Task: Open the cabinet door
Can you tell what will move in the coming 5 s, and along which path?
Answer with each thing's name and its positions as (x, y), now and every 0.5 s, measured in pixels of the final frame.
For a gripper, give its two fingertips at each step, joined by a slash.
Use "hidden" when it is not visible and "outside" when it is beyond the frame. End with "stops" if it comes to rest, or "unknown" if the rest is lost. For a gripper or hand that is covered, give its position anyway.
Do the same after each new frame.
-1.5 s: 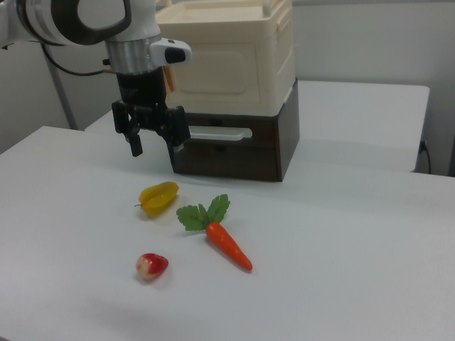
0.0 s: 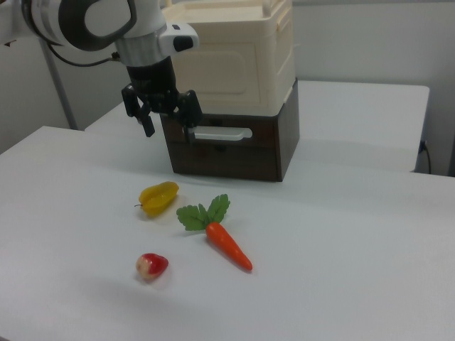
gripper: (190, 141)/(153, 135) (187, 119)/(150, 112) (184, 95)/(149, 91) (174, 88)/(143, 85) (179, 74)/(150, 73) (177, 72)/(157, 71) (172, 72)/(160, 71) (169, 71)/(165, 71) (163, 78)/(158, 78) (159, 106)/(153, 105) (162, 129)/(129, 122)

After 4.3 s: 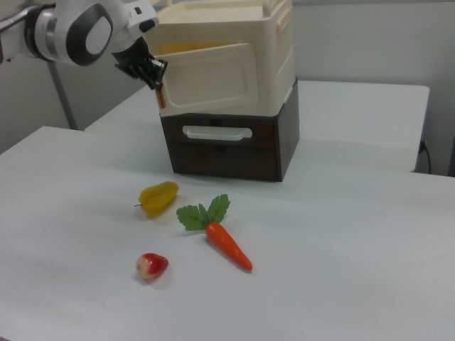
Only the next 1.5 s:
gripper: (160, 87)/(155, 87) (163, 121)/(142, 117) (162, 136)/(126, 127) (162, 148)/(126, 138)

